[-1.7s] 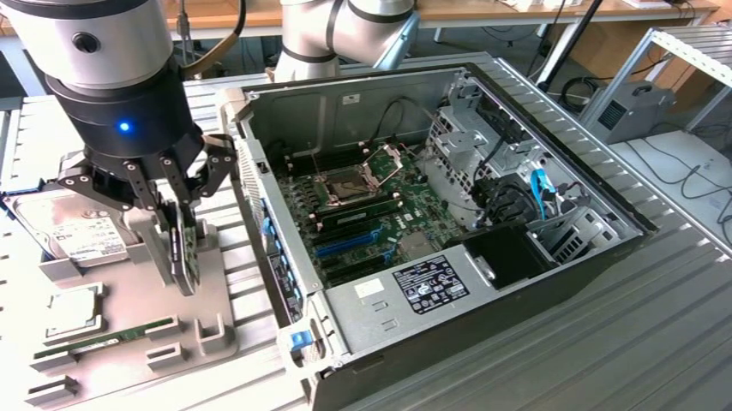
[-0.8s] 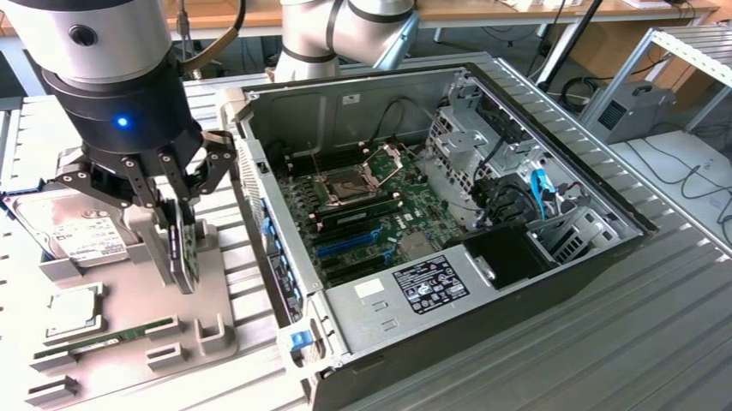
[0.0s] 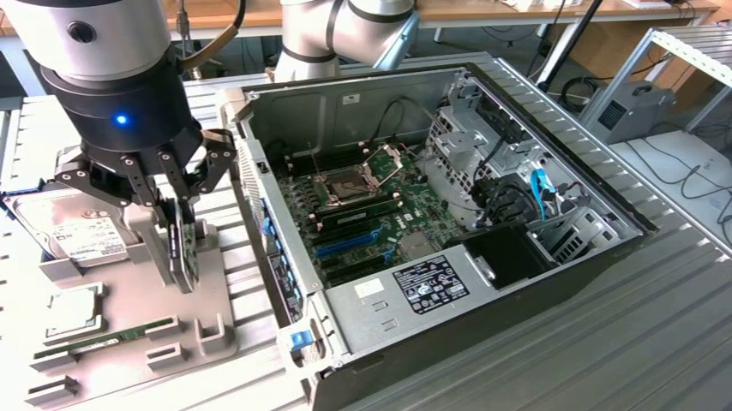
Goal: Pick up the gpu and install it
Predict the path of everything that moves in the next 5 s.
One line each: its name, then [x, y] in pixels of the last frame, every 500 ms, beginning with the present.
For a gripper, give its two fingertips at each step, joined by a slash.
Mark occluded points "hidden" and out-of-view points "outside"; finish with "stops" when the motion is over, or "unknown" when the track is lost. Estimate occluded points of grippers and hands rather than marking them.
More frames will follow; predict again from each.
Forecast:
graphics card: [183, 247] [182, 244] [181, 242] [180, 239] [179, 235] [177, 232] stops
robot gripper: [166, 226]/[188, 221] [165, 224]/[187, 219] [164, 221]/[186, 217] [162, 218]/[184, 213] [161, 214]/[183, 209] [159, 210]/[182, 205] stops

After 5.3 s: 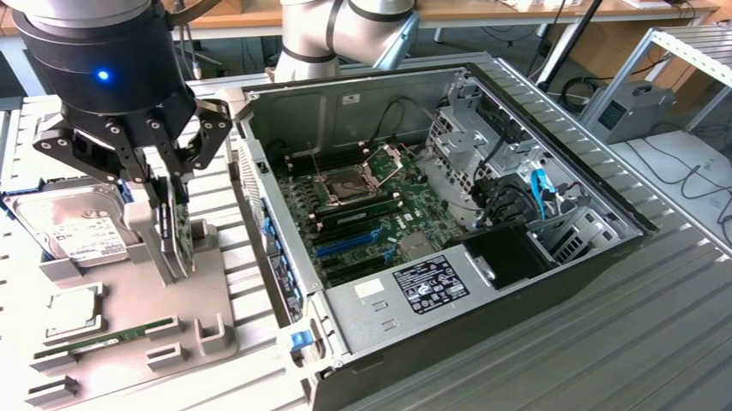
graphics card: [176, 228] [175, 227] [175, 225] [175, 224] [174, 221] [174, 220] [174, 219] [173, 217] [173, 216] stops
robot gripper: [157, 205]/[181, 201] [157, 205]/[180, 200] [156, 203]/[179, 199] [156, 201]/[178, 196] [155, 199]/[178, 194] [154, 197]/[178, 192] [153, 196]/[177, 191] [152, 194]/[176, 189] [152, 192]/[176, 187] stops

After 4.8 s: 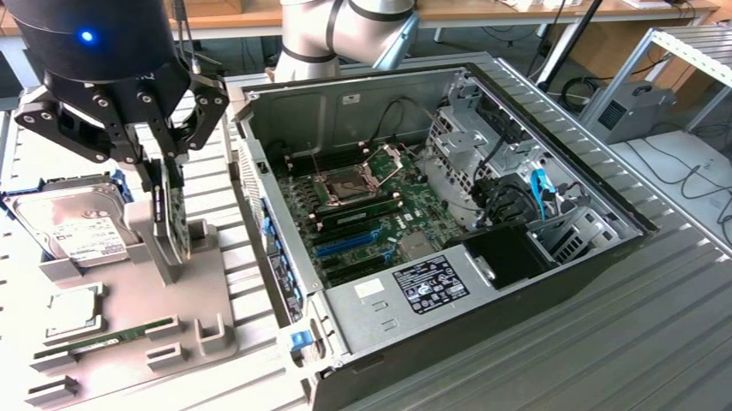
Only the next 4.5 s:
graphics card: [172, 212] [171, 210] [170, 208] [169, 206] [167, 203] [166, 200] [167, 200] [170, 199] [174, 199] [178, 198]
robot gripper: [151, 188]/[175, 184] [150, 186]/[174, 182] [149, 184]/[174, 179] [148, 182]/[173, 177] [147, 179]/[172, 175] [145, 176]/[170, 171] [146, 176]/[171, 171] [149, 175]/[175, 171] [154, 175]/[180, 170] [159, 174]/[184, 169]

